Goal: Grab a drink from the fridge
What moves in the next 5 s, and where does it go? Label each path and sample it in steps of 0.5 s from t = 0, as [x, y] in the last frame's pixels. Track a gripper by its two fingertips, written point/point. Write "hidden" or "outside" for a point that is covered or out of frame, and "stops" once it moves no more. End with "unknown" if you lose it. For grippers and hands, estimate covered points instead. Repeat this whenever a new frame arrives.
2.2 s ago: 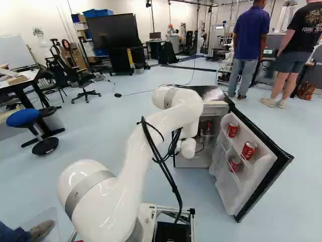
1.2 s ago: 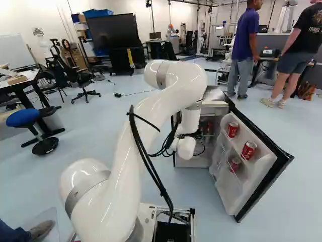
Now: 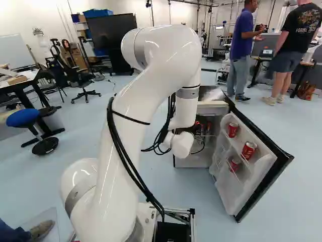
red soda can: [197, 128] [197, 123] [197, 119] [198, 114] [198, 109] [198, 105] [198, 100] [198, 95] stops
robot gripper: [193, 127]/[201, 127] [193, 122]/[202, 123] [193, 118]/[202, 118] [194, 113]/[202, 114] [194, 109]/[202, 109] [194, 105]/[203, 105] [194, 100]/[203, 100] [193, 94]/[203, 95] stops

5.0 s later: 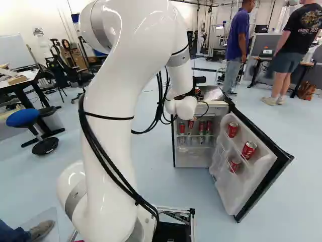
robot gripper: [192, 93]/[201, 93] [189, 92]/[204, 93] [186, 91]/[210, 92] [190, 90]/[217, 91] [198, 89]/[225, 91] [210, 91]/[239, 94] [227, 94]/[257, 101] [238, 99]/[267, 111] [249, 103]/[278, 121] [253, 107]/[278, 128] [257, 111]/[278, 134]

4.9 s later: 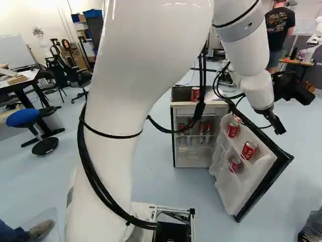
black mini fridge door: [246, 163] [246, 163] [246, 163] [246, 163] [237, 163] [223, 162] [220, 161] stops
robot gripper: [257, 110]/[278, 133] [259, 112]/[279, 136] [260, 118]/[278, 141] [255, 122]/[272, 145] [247, 125]/[262, 149] [239, 129]/[253, 152] [236, 130]/[251, 153] [237, 130]/[252, 152] [240, 130]/[255, 153] [243, 134]/[259, 157] [238, 136]/[252, 162]

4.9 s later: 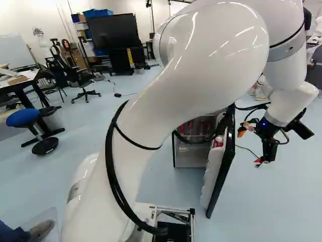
black mini fridge door: [219, 161] [213, 158] [208, 154] [204, 150] [203, 148] [202, 146] stops
robot gripper: [239, 137]/[254, 162] [233, 136]/[247, 160] [230, 134]/[245, 157] [224, 134]/[240, 156] [216, 135]/[230, 156] [210, 137]/[224, 158] [207, 136]/[223, 155] [205, 134]/[222, 152] [199, 133]/[218, 150] [190, 133]/[210, 149] [182, 133]/[202, 147]

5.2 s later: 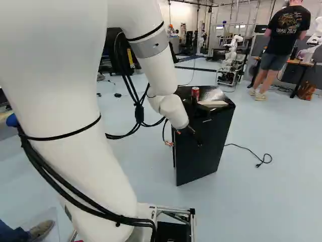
black mini fridge door: [201, 144] [201, 141] [201, 139] stops
robot gripper: [179, 133]/[199, 145] [175, 127]/[196, 137] [175, 123]/[195, 131] [175, 121]/[196, 129] [175, 120]/[196, 127] [175, 119]/[196, 126] [175, 118]/[195, 125] [175, 118]/[195, 125] [174, 119]/[195, 127] [174, 121]/[195, 128] [175, 115]/[196, 125]

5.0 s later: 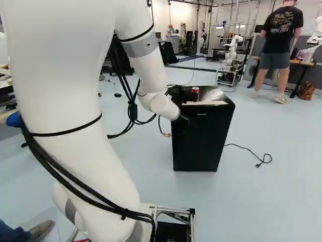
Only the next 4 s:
robot gripper: [175, 115]/[196, 125] [178, 106]/[199, 114] [180, 99]/[202, 104] [180, 95]/[202, 98] [181, 93]/[203, 95] [182, 93]/[205, 95] [184, 94]/[206, 96] [189, 93]/[202, 94] [191, 90]/[200, 91]

